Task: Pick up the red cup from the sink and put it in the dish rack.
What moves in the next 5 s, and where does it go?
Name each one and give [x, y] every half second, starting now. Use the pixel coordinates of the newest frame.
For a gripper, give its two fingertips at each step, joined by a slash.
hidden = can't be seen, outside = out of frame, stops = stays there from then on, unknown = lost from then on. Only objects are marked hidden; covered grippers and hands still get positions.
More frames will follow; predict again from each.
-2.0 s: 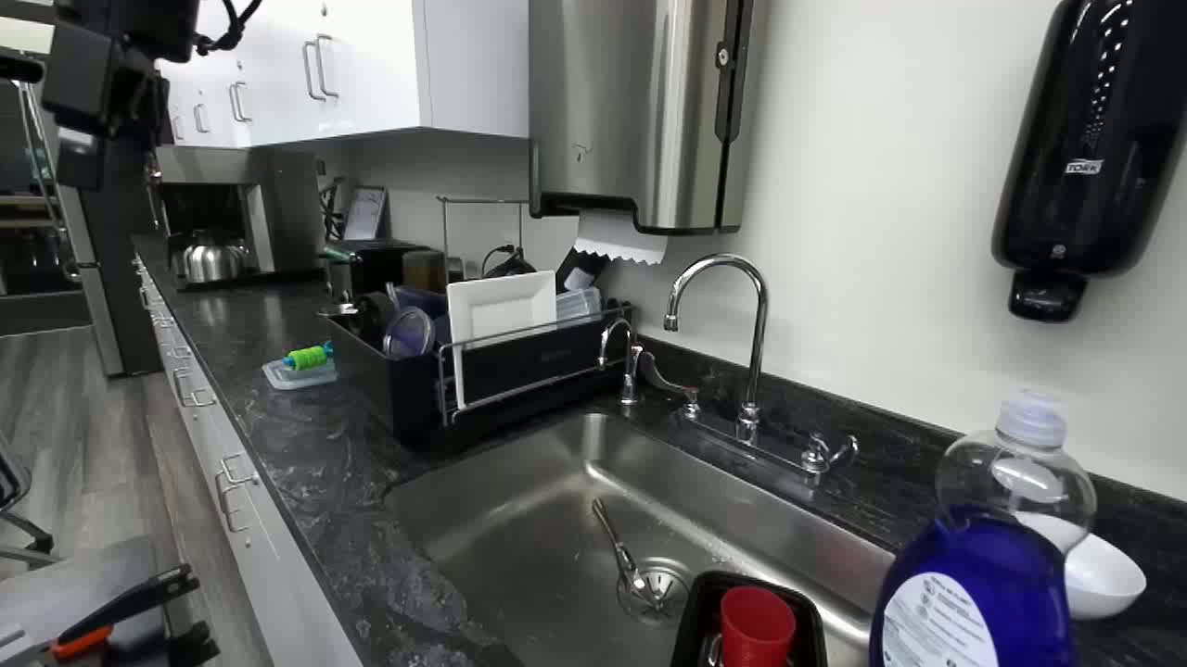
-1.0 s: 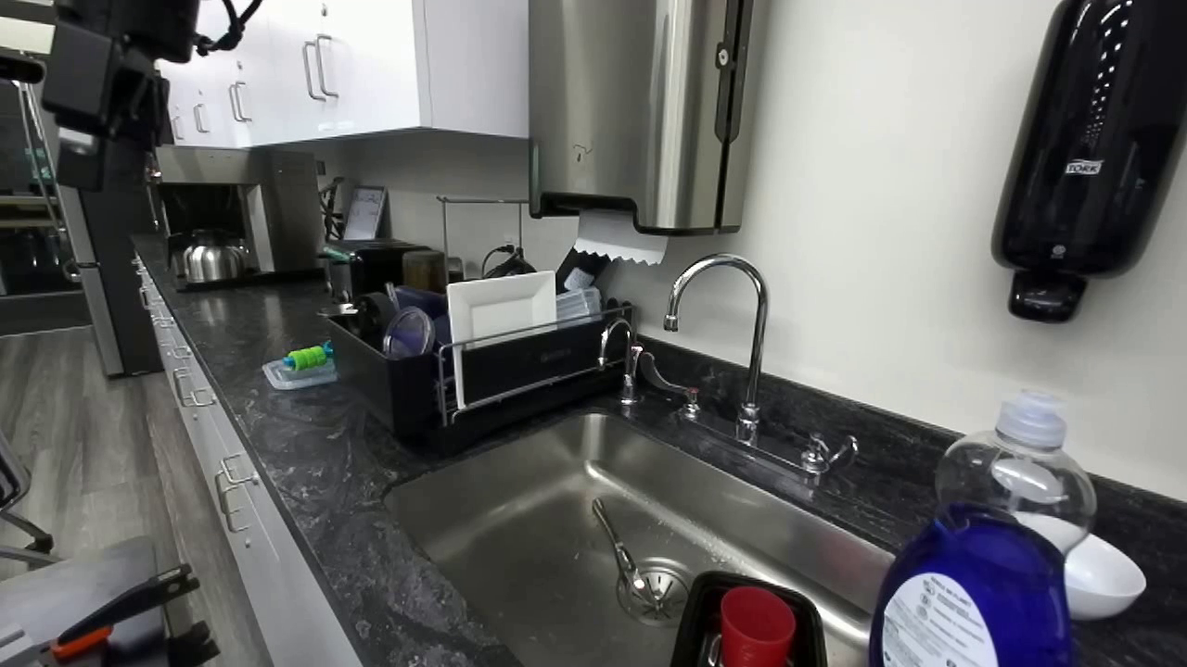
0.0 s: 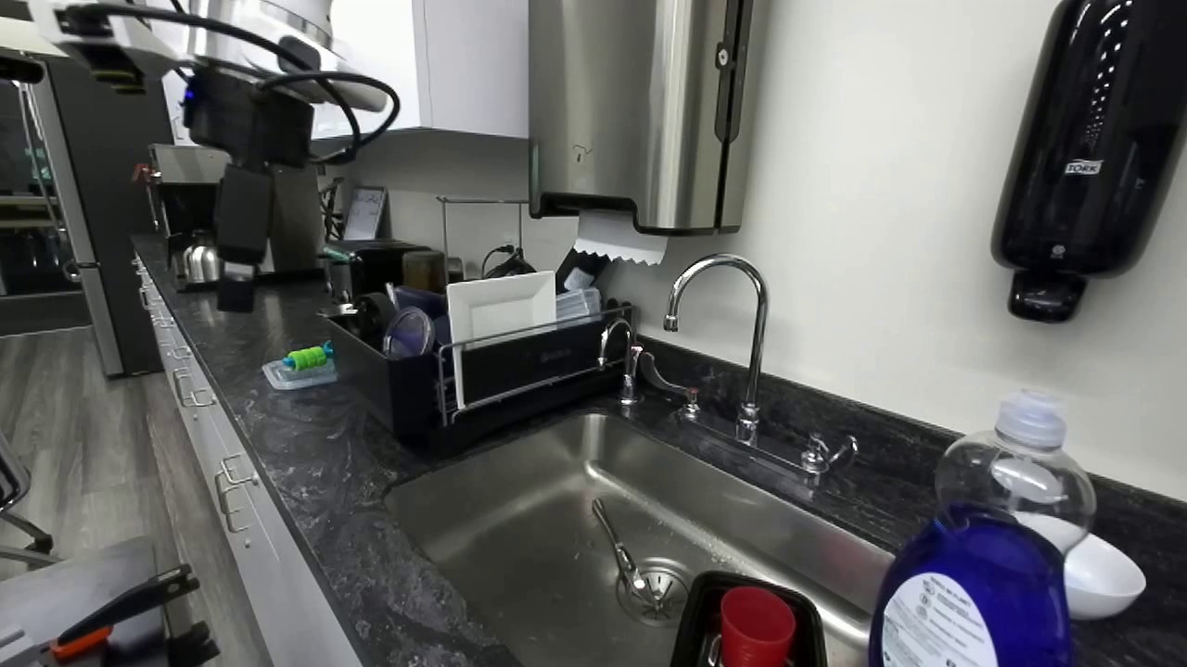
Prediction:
gripper: [246, 312]/[242, 291] [383, 412]/[361, 377] [469, 429]/[438, 396] [469, 429]/[438, 396] [497, 470]/[459, 435] [576, 524]/[525, 488] [651, 551]/[592, 515] [724, 565]/[660, 530] [726, 566]/[662, 531] [725, 587]/[660, 549] [735, 618]/[669, 578]

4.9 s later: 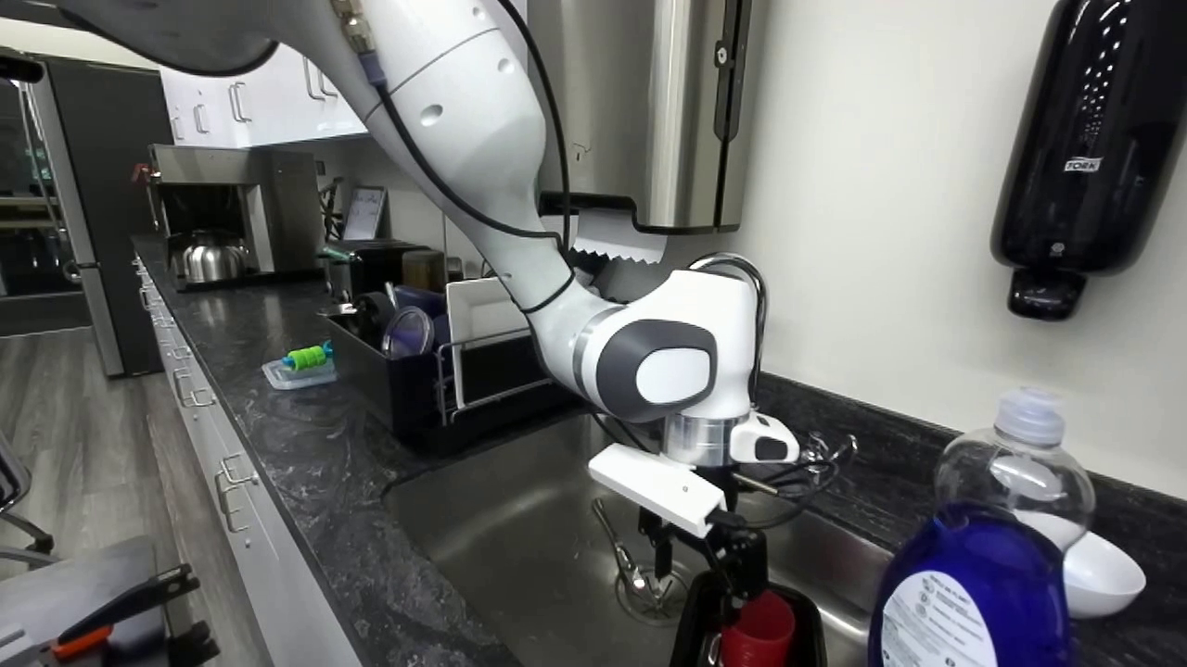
red cup: [757, 632] [757, 632] [757, 632] [757, 632] [764, 634] [775, 616] [767, 566] [732, 548] [693, 541] [690, 539] [687, 481]
gripper: [733, 618]/[667, 578] [750, 614]/[684, 578] [765, 618]/[697, 584] [764, 623]/[715, 600] [746, 620]/[734, 615] [749, 603]/[746, 601] [744, 551]/[741, 550] [709, 536]/[705, 535] [670, 528]/[667, 526] [669, 529]/[665, 527] [671, 476]/[667, 475]

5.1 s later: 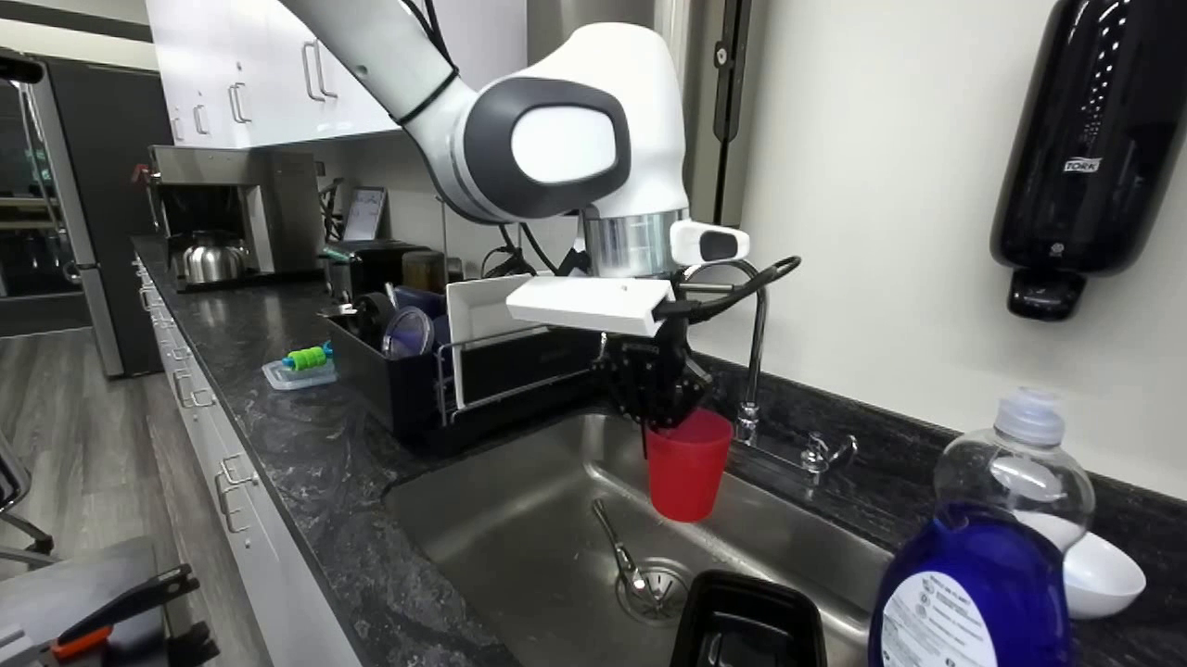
red cup: [686, 465] [607, 415] [506, 378] [491, 337] [481, 318] [479, 297] [482, 271] [483, 245] [477, 222] [472, 213] [471, 211]
gripper: [664, 457]/[661, 456] [583, 409]/[579, 408] [490, 374]/[487, 373] [473, 333]/[470, 333] [460, 318]/[456, 317] [449, 306]/[445, 306] [449, 282]/[445, 282] [464, 247]/[460, 247] [458, 225]/[454, 225] [449, 213]/[446, 213] [449, 212]/[445, 212]

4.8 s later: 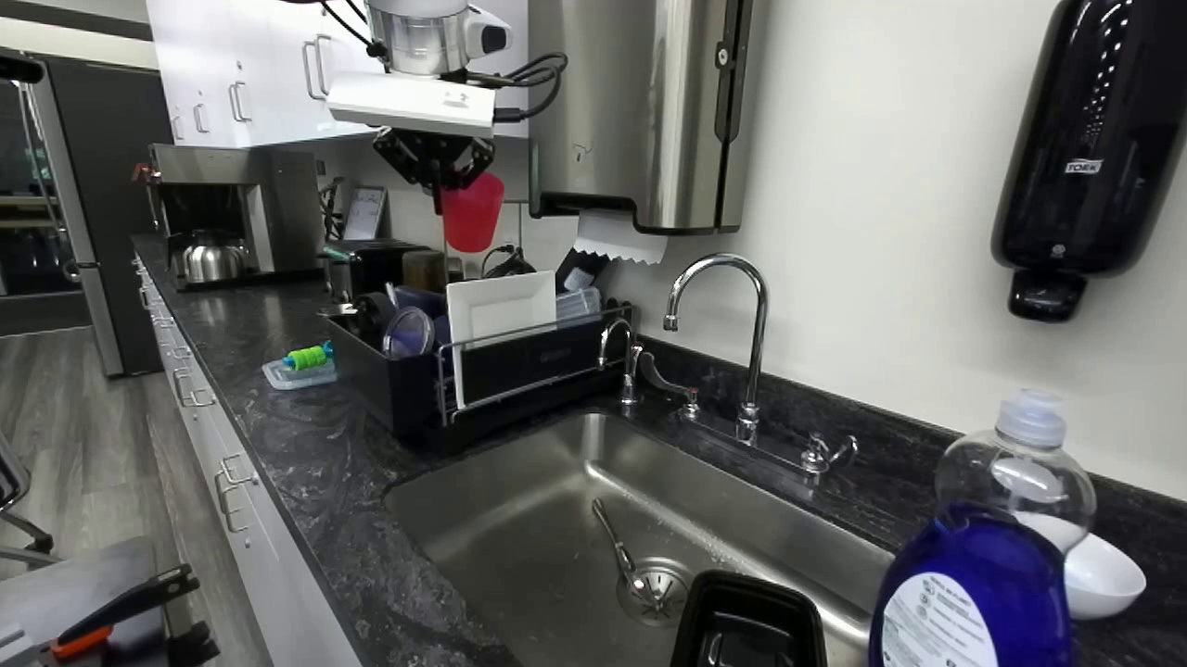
red cup: [471, 211] [470, 210] [460, 198] [458, 205] [457, 212] [454, 221] [451, 232] [440, 244] [427, 256] [413, 268] [411, 273]
gripper: [449, 212]/[445, 212] [449, 212]/[445, 212] [439, 201]/[435, 200] [431, 186]/[427, 186] [434, 212]/[431, 212] [441, 225]/[438, 225] [437, 235]/[434, 235] [418, 245]/[415, 245] [405, 251]/[402, 251] [391, 266]/[388, 266] [385, 275]/[382, 275]

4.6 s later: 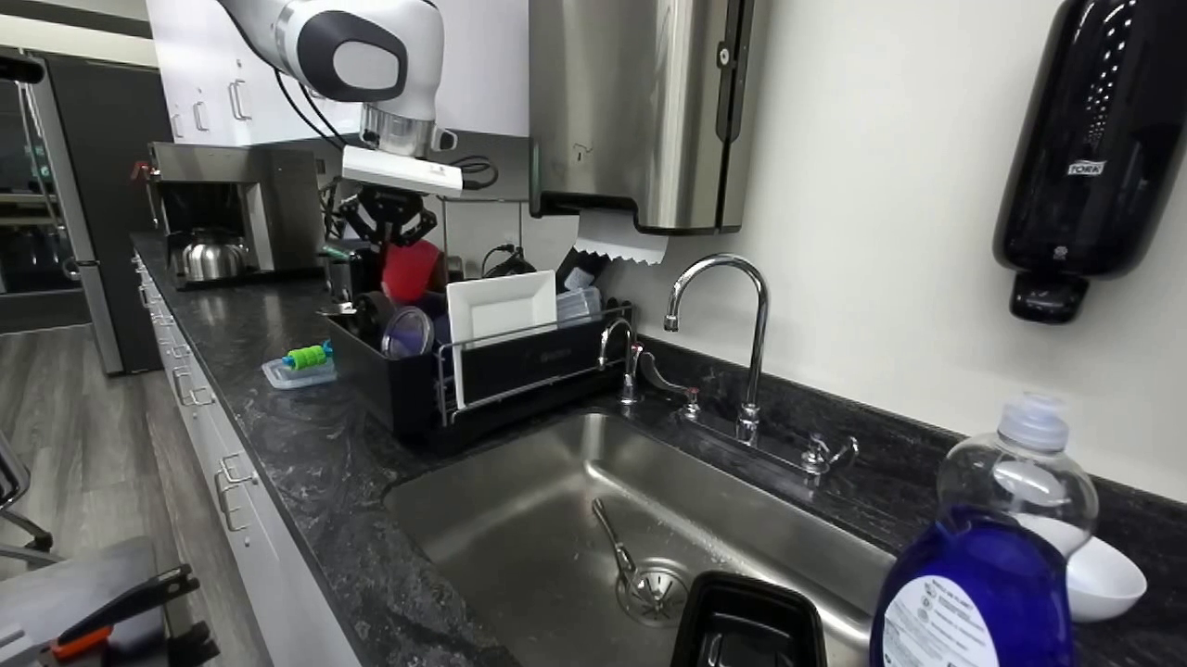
red cup: [410, 271] [411, 273] [412, 276] [414, 278] [417, 285] [420, 291] stops
gripper: [389, 268]/[386, 268] [385, 276]/[382, 276] [392, 277]/[389, 277] [394, 278]/[391, 278] [400, 287]/[379, 287] [415, 286]/[363, 287] [432, 260]/[373, 268] [442, 239]/[384, 250] [472, 210]/[414, 222] [504, 197]/[444, 209] [533, 189]/[473, 198]

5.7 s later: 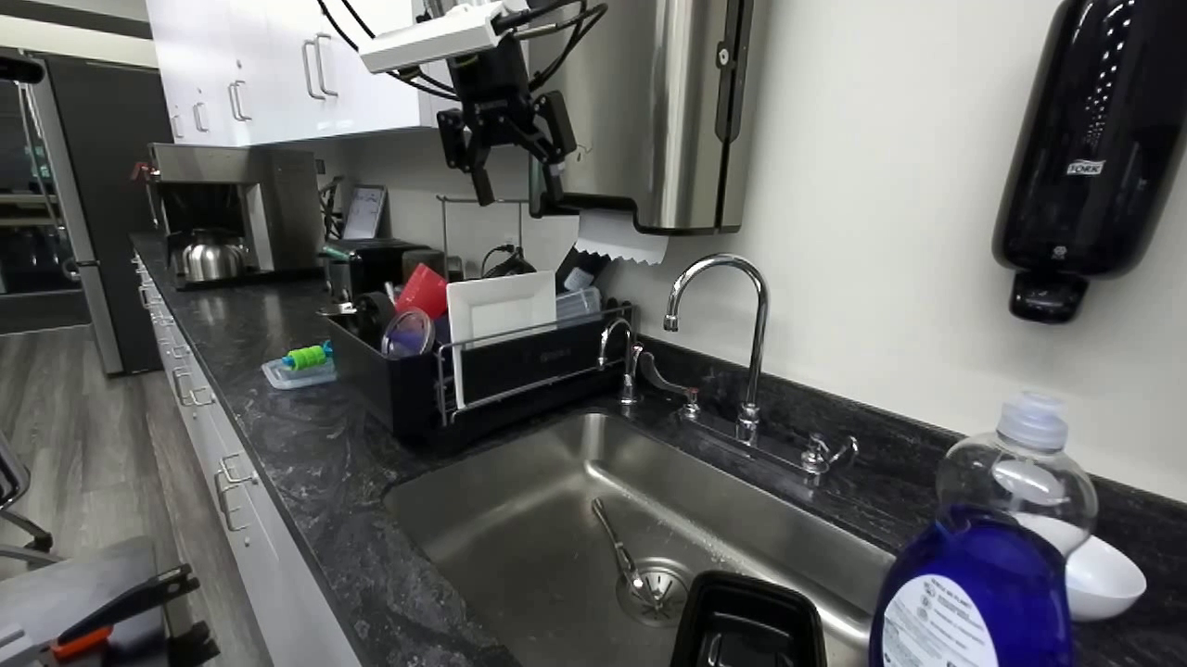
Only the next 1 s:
gripper: [557, 197]/[492, 203] [571, 211]/[502, 217] [567, 266]/[497, 263]

